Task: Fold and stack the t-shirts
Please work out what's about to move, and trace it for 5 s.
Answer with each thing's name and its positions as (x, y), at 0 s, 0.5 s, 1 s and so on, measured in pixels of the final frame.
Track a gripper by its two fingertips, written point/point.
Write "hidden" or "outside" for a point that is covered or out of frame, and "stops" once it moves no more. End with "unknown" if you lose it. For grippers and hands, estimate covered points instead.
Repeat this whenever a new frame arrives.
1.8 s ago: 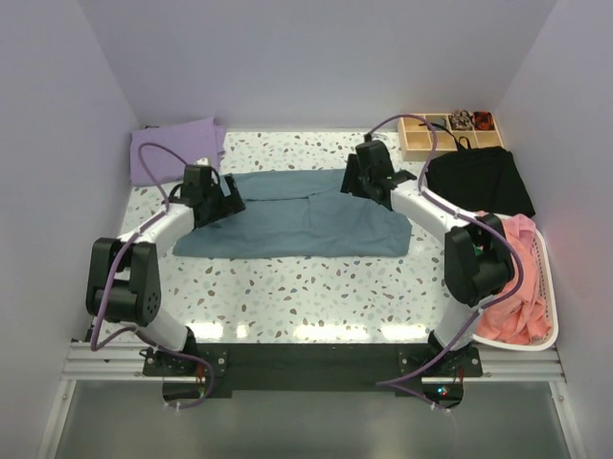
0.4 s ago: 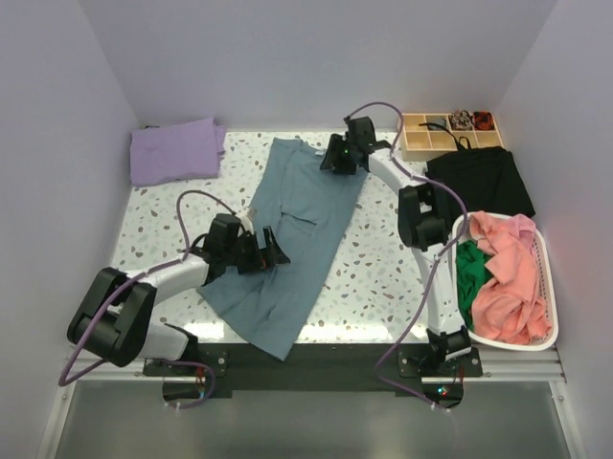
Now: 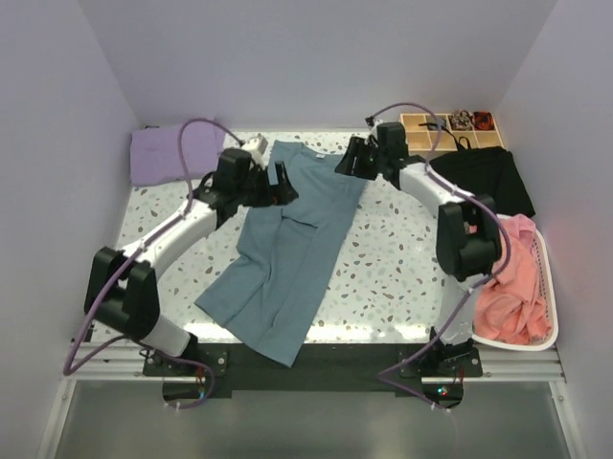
blue-grey t-shirt: (287, 247) (286, 250) (287, 247) (305, 239) (312, 236) stops
robot's left gripper: (269, 199)/(297, 197) (309, 180)/(330, 181) (306, 164)/(325, 164) (297, 160)/(317, 158) (295, 150)/(315, 147) (264, 170)/(293, 170) (242, 281)/(271, 276) (250, 315)/(277, 308) (249, 334)/(275, 328) (259, 333)/(264, 332) (261, 333)/(262, 332)
robot's right gripper: (336, 170)/(349, 173) (307, 238)/(320, 236) (297, 280)/(310, 280) (325, 264)/(342, 266) (340, 259)/(357, 258) (366, 242)/(389, 241) (371, 291)/(391, 292) (369, 317)/(389, 321) (367, 323)/(386, 327) (364, 321)/(381, 325) (368, 322)/(368, 322)

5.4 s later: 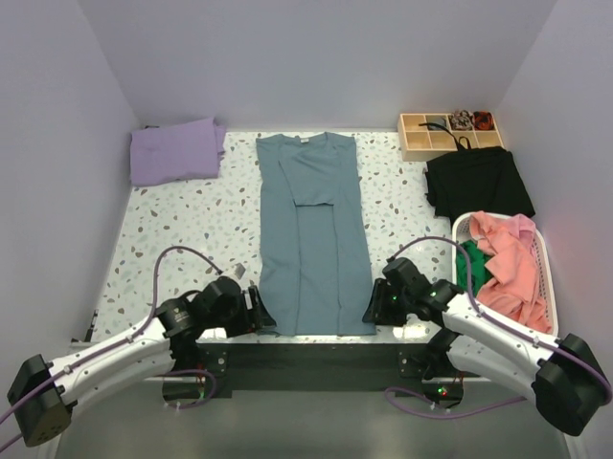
blue-grey t-shirt: (312, 236) (312, 236) (312, 235) (312, 231) (311, 220) (311, 208) (311, 203) stops
robot's left gripper: (253, 329)/(274, 323) (264, 324)/(264, 324) (263, 320)/(263, 320) (266, 308)/(266, 308) (272, 272)/(272, 272) (267, 243)/(267, 243) (269, 222)/(269, 222) (266, 222)/(266, 222) (246, 213)/(275, 208) (271, 212)/(297, 211) (270, 206)/(296, 206)
robot's right gripper: (363, 319)/(375, 323) (369, 324)/(371, 325) (364, 306)/(365, 306) (365, 291)/(365, 291) (359, 264)/(360, 264) (357, 232)/(358, 232) (354, 218)/(355, 218) (364, 207)/(364, 207) (362, 201)/(377, 202) (336, 208)/(350, 209) (336, 211)/(349, 212)

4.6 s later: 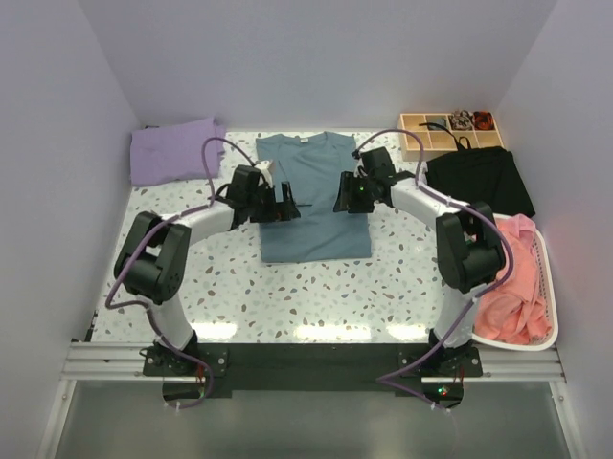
blue-grey t-shirt: (312, 198) (312, 198) (308, 198) (307, 198) (308, 197) (308, 198) (308, 198) (308, 198) (308, 199) (309, 209) (311, 230)
robot's left gripper: (274, 217)/(299, 215) (267, 205)/(293, 204) (250, 196)/(279, 194) (271, 222)/(295, 222) (270, 225)/(295, 225) (259, 223)/(286, 224) (241, 259)/(269, 256) (252, 254)/(275, 249) (265, 255)/(276, 253) (269, 259)/(270, 259) (272, 294)/(272, 294)
robot's right gripper: (335, 209)/(349, 211) (337, 212)/(350, 213) (339, 198)/(353, 197) (325, 254)/(339, 253) (331, 256)/(345, 255) (339, 253)/(355, 251) (367, 239)/(383, 241) (362, 253)/(378, 255) (348, 249)/(360, 253) (353, 256)/(354, 256) (364, 284)/(364, 284)

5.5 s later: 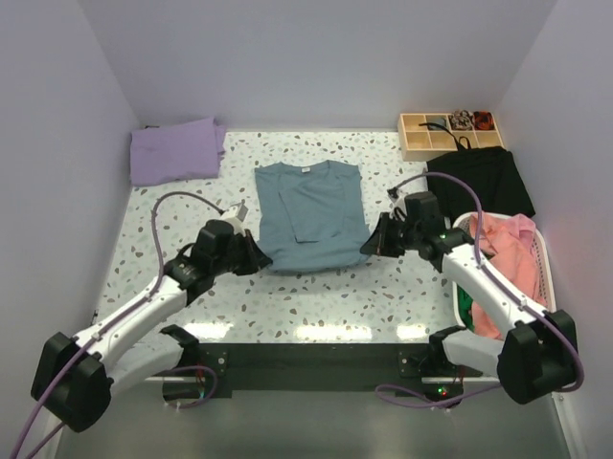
blue-grey t-shirt: (311, 217) (309, 206) (308, 193) (308, 184) (308, 181) stops
robot's left gripper: (269, 261)/(270, 261) (266, 214)/(267, 214) (266, 172)/(267, 171) (256, 162)/(277, 154) (259, 134)/(280, 130) (277, 164)/(294, 160) (267, 154)/(286, 150) (258, 156)/(278, 153) (244, 173)/(267, 169) (249, 184)/(271, 181) (267, 181)/(285, 179)
robot's right gripper: (363, 250)/(363, 250) (349, 204)/(349, 204) (344, 166)/(344, 167) (344, 151)/(356, 155) (338, 125)/(352, 128) (317, 158)/(329, 159) (332, 147)/(347, 148) (343, 149)/(359, 150) (356, 154)/(373, 156) (350, 171)/(365, 174) (341, 173)/(355, 175)

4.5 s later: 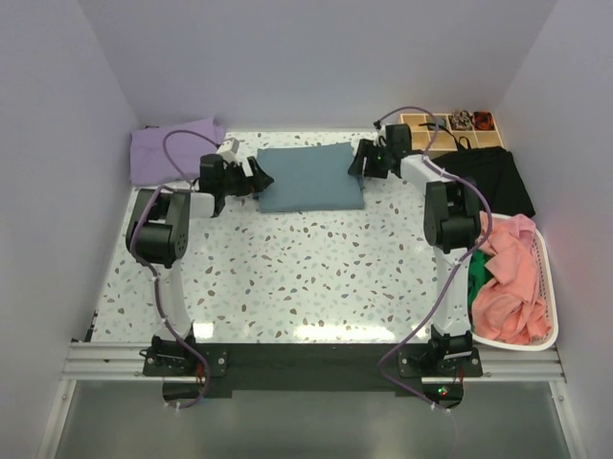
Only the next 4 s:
blue-grey t-shirt: (309, 179) (310, 178) (315, 179) (293, 164) (217, 149) (181, 145) (169, 153) (166, 154) (162, 155)
robot's left gripper: (252, 184)/(273, 181) (272, 180)/(289, 179) (289, 183)/(290, 183) (268, 148)/(270, 148) (190, 128)/(192, 128) (156, 130)/(158, 129) (125, 147)/(134, 145) (134, 133)/(160, 124) (237, 128)/(266, 132)
robot's right gripper: (349, 172)/(364, 174) (338, 173)/(352, 176) (333, 175)/(347, 176) (342, 192)/(359, 195) (341, 192)/(357, 195) (337, 188)/(353, 191) (336, 188)/(351, 190) (335, 188)/(350, 190) (336, 207)/(352, 208)

